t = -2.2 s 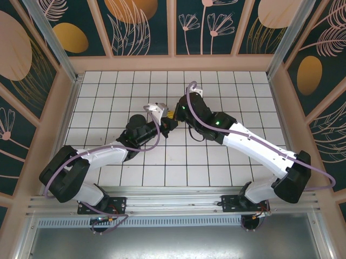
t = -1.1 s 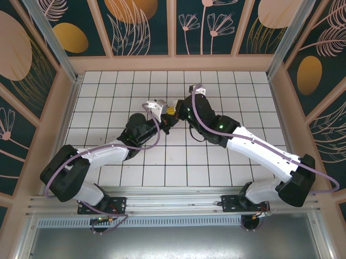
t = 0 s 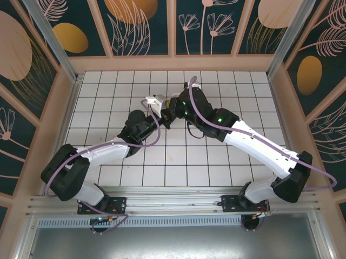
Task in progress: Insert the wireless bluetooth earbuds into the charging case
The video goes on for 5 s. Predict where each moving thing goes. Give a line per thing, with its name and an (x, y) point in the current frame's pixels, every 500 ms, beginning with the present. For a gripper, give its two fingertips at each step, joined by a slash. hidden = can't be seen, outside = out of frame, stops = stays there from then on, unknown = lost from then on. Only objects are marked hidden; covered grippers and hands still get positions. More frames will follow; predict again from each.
white charging case: (177, 100) hidden (185, 110) (185, 113) (185, 113) (185, 113) (184, 113) (181, 110) (179, 109) stops
robot's left gripper: (178, 103)/(179, 105) (179, 105)/(181, 106) (184, 115)/(185, 117) (183, 118)/(184, 120) (183, 117)/(184, 119) (183, 116)/(184, 118) (183, 115)/(184, 117) (181, 112)/(181, 113) (180, 113)/(180, 115) (178, 113)/(178, 114) (177, 111)/(177, 113)
robot's right gripper: (173, 102)/(179, 103) (178, 95)/(184, 96) (199, 86)/(204, 88) (187, 99)/(191, 100) (184, 103)/(186, 104) (182, 105)/(184, 105) (182, 105)/(183, 104) (185, 106)/(189, 103) (184, 110)/(187, 105) (183, 111)/(187, 106) (178, 111)/(179, 109)

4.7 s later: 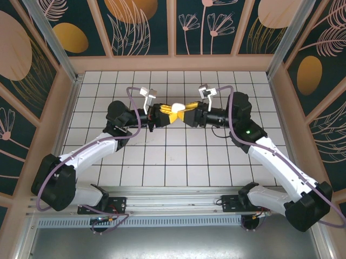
white charging case: (178, 109) (179, 106) (188, 102) (205, 100) (211, 110) (215, 108) hidden hidden hidden (215, 107) hidden
robot's left gripper: (178, 113)/(178, 114) (177, 111)/(177, 113) (175, 109)/(177, 118) (160, 107)/(169, 113) (158, 109)/(168, 114) (159, 109)/(168, 114) (148, 111)/(161, 115) (140, 122)/(153, 125) (140, 125)/(154, 128) (140, 125)/(154, 128) (141, 122)/(154, 125)
robot's right gripper: (179, 113)/(182, 109) (178, 110)/(179, 109) (190, 98)/(191, 98) (208, 102)/(209, 103) (210, 109)/(211, 110) (215, 108)/(220, 113) (200, 106)/(207, 109) (168, 113)/(178, 113) (165, 115)/(175, 115) (165, 118)/(174, 117) (166, 122)/(173, 122)

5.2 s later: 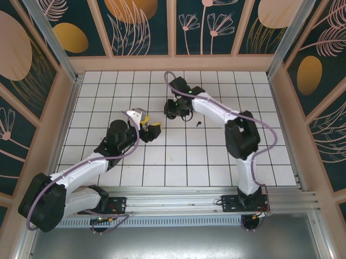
round black charging case: (171, 115) hidden hidden hidden (177, 94) (175, 96) (173, 97) (173, 99) (173, 104) (172, 107) (171, 107)
robot's left gripper: (149, 118)/(161, 123) (167, 103)/(173, 110) (173, 99)/(177, 104) (176, 97)/(178, 98) (175, 96)/(177, 97) (174, 98)/(174, 100) (172, 99)/(172, 101) (172, 101)/(171, 103) (166, 99)/(169, 108) (169, 103)/(172, 113) (173, 109)/(173, 111)
robot's right gripper: (168, 113)/(175, 113) (173, 96)/(180, 98) (175, 94)/(182, 97) (174, 91)/(181, 94) (187, 92)/(195, 95) (189, 94)/(193, 93) (178, 98)/(180, 97) (176, 98)/(176, 97) (178, 95)/(179, 94) (175, 108)/(176, 106) (174, 107)/(175, 105)

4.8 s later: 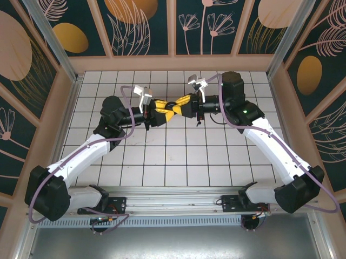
round black charging case: (171, 108) (170, 106) (169, 107) (167, 109) (166, 111) (166, 112) (167, 114) stops
robot's left gripper: (172, 107)/(173, 112) (172, 109)/(172, 111) (171, 110)/(171, 112) (167, 111)/(168, 113) (166, 113)/(167, 115) (167, 115)/(168, 117) (167, 116)/(168, 118) stops
robot's right gripper: (174, 108)/(175, 106) (173, 104)/(175, 100) (173, 100)/(177, 96) (195, 93)/(201, 95) (204, 123)/(209, 127) (199, 123)/(204, 126) (199, 121)/(204, 124) (197, 122)/(202, 124) (197, 122)/(200, 123) (196, 122)/(199, 122) (195, 120)/(197, 120)

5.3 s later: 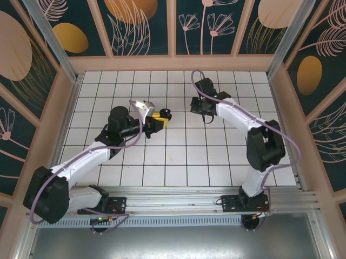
round black charging case: (165, 115) (175, 111) (176, 104) (177, 103) (177, 104) (177, 104) (177, 105) (176, 105) stops
robot's left gripper: (165, 117)/(167, 119) (174, 113)/(176, 115) (176, 106)/(178, 108) (177, 105)/(179, 107) (177, 106)/(179, 108) (178, 107)/(180, 109) stops
robot's right gripper: (195, 108)/(197, 109) (193, 95)/(194, 95) (187, 98)/(188, 98) (184, 99)/(185, 100) (182, 99)/(184, 99) (180, 98)/(182, 99) (179, 99)/(181, 99) (179, 101)/(180, 101) (177, 102)/(179, 102) stops

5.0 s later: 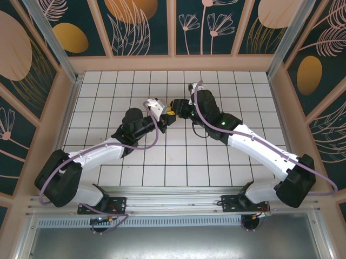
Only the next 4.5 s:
round black charging case: (175, 107) hidden hidden hidden (169, 105) (149, 115) (143, 121) (142, 122) stops
black earbud: hidden hidden hidden hidden (172, 106) (152, 117) (145, 122) (144, 123) stops
robot's left gripper: (176, 108)/(178, 111) (176, 107)/(178, 109) (176, 106)/(178, 109) (175, 106)/(177, 108) (170, 107)/(172, 110) (150, 117)/(153, 120) (143, 124)/(146, 126) (141, 125)/(144, 127) stops
robot's right gripper: (175, 102)/(180, 103) (174, 100)/(181, 101) (173, 99)/(181, 100) (173, 98)/(182, 100) (184, 96)/(189, 98) (177, 105)/(182, 106) (142, 110)/(147, 110) (144, 118)/(150, 117) (142, 120)/(148, 119) (144, 121)/(147, 120)

